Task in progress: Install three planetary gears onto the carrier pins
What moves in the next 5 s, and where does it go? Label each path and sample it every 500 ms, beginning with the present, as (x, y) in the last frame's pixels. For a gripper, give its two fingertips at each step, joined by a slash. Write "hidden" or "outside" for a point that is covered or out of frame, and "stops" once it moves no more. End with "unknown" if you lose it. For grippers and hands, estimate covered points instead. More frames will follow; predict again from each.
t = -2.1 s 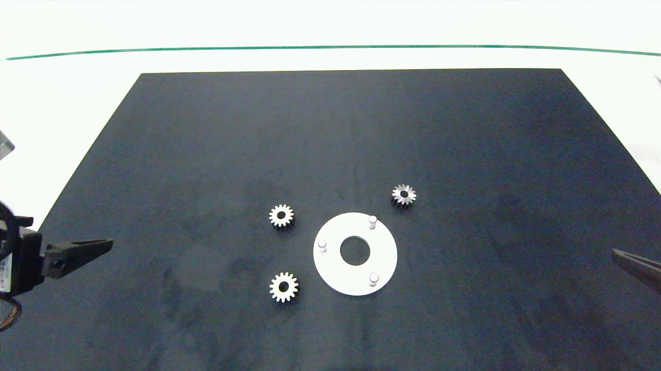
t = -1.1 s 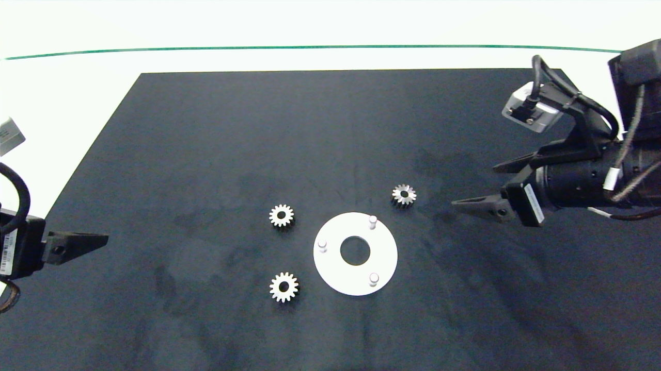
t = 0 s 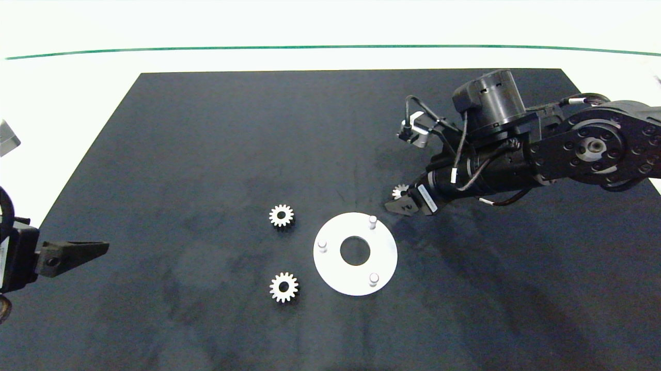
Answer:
small silver gear: (404, 195) (404, 195) (404, 195) (403, 195) (402, 195) (397, 193) (391, 193) (377, 202) (374, 209) (372, 214) (371, 217)
robot's left gripper: (18, 221)/(100, 242) (13, 226)/(95, 248) (8, 222)/(91, 244) (6, 220)/(90, 244) (3, 219)/(88, 243) (2, 219)/(87, 243) (1, 219)/(86, 243) stops
robot's right gripper: (388, 201)/(423, 172) (391, 203)/(421, 177) (393, 200)/(418, 180) (395, 198)/(414, 182) (394, 200)/(408, 188) (396, 198)/(404, 191) (385, 193)/(392, 187) (372, 205)/(379, 198) (370, 211)/(377, 203) (367, 216)/(374, 208) (366, 219)/(372, 211)

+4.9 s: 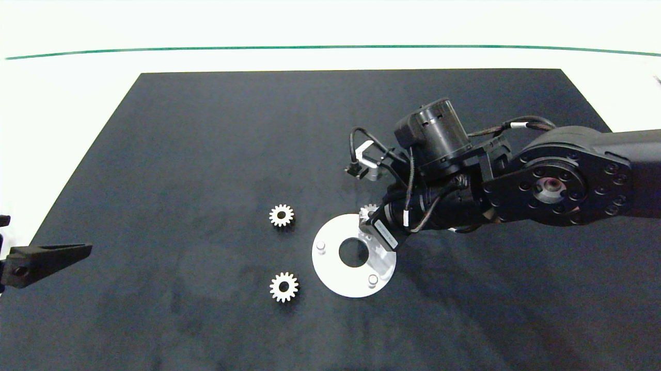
robot's left gripper: outside/(82, 244) outside/(82, 245) outside/(84, 241) (23, 200)/(102, 233) (129, 228)/(184, 272) (232, 251)/(276, 303) (258, 260)/(298, 313) (266, 261)/(305, 312) (268, 260)/(301, 300) (269, 268)/(295, 300) (272, 272)/(293, 297)
robot's right gripper: (366, 219)/(372, 211) (353, 236)/(388, 198) (361, 230)/(398, 191) (435, 234)/(483, 190) (563, 226)/(628, 178) (605, 225)/outside (611, 222)/outside (613, 220)/outside (611, 225)/outside stops

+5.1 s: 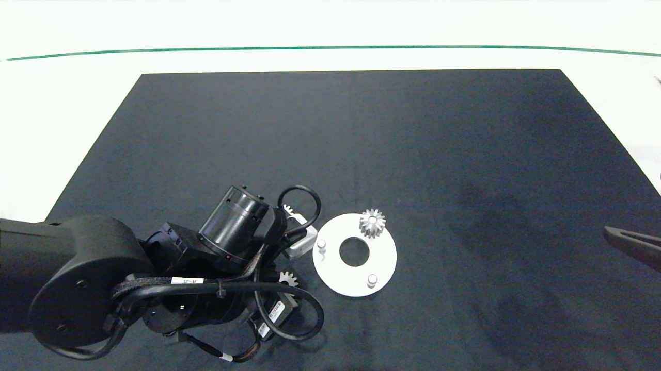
small silver gear: (284, 286) (284, 286) (286, 285) (296, 283) (307, 282) (355, 273) (376, 268) (380, 271) (374, 275) stops
robot's left gripper: (273, 274)/(291, 297) (272, 283)/(285, 299) (278, 285)/(284, 294) (275, 283)/(280, 289) (302, 283)/(307, 289) (349, 270)/(354, 276) (368, 263)/(373, 270) (369, 269)/(373, 275) (363, 273)/(367, 279) stops

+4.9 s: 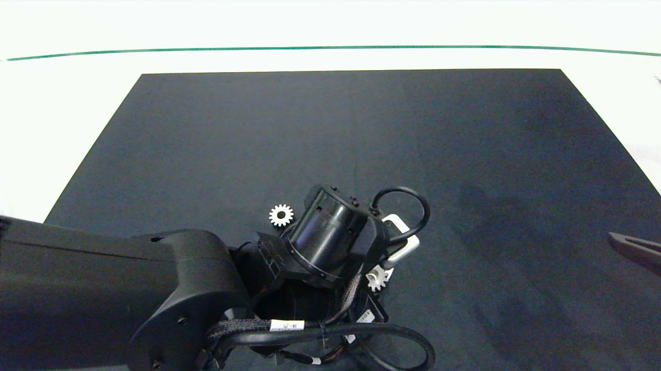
robot's left gripper: (363, 274)/(368, 281) (347, 251)/(387, 310) (348, 253)/(387, 311) (342, 235)/(385, 291) (327, 216)/(371, 267) (325, 220)/(368, 270) (326, 221)/(369, 273) (327, 224)/(369, 275) (324, 219)/(365, 267) (273, 180)/(318, 212) (253, 189)/(298, 216)
robot's right gripper: (615, 232)/outside (615, 232)/outside (616, 232)/outside (617, 232)/outside (618, 235)/outside (618, 236)/outside (618, 238)/outside (621, 238)/outside (627, 236)/outside (625, 242)/outside (626, 247)/outside

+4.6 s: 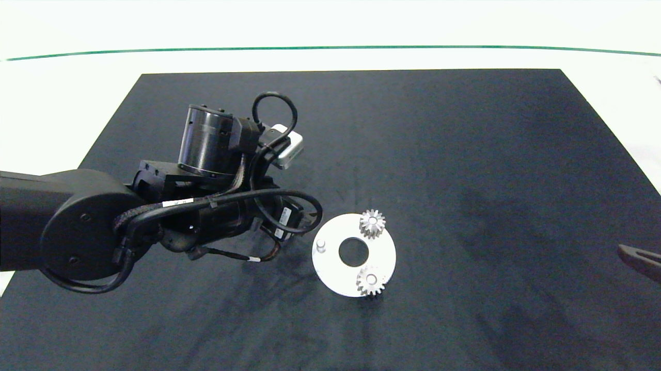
small silver gear: hidden hidden (281, 216) (281, 216) (281, 216) (281, 216) (280, 216) (273, 216) (277, 221) (297, 234) (309, 236)
robot's left gripper: (264, 182)/(310, 212) (253, 192)/(296, 217) (259, 202)/(294, 222) (264, 206)/(292, 222) (269, 209)/(290, 221) (272, 214)/(287, 223) (276, 215)/(284, 220) (265, 210)/(272, 214) (273, 223)/(280, 228) (294, 236)/(301, 241) (305, 233)/(312, 238)

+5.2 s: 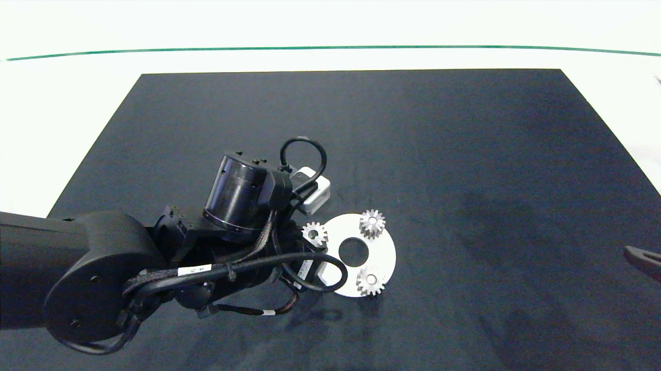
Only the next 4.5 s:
robot's left gripper: (307, 234)/(314, 239) (309, 237)/(315, 242) (312, 240)/(318, 245) (313, 238)/(319, 244) (313, 237)/(319, 242) (314, 234)/(320, 239) (314, 237)/(320, 243) (296, 221)/(340, 262) (287, 213)/(332, 253) (151, 169)/(215, 195)
robot's right gripper: (632, 245)/outside (633, 245)/outside (633, 245)/outside (630, 246)/outside (630, 247)/outside (629, 247)/outside (630, 247)/outside (630, 247)/outside (631, 246)/outside (647, 230)/outside

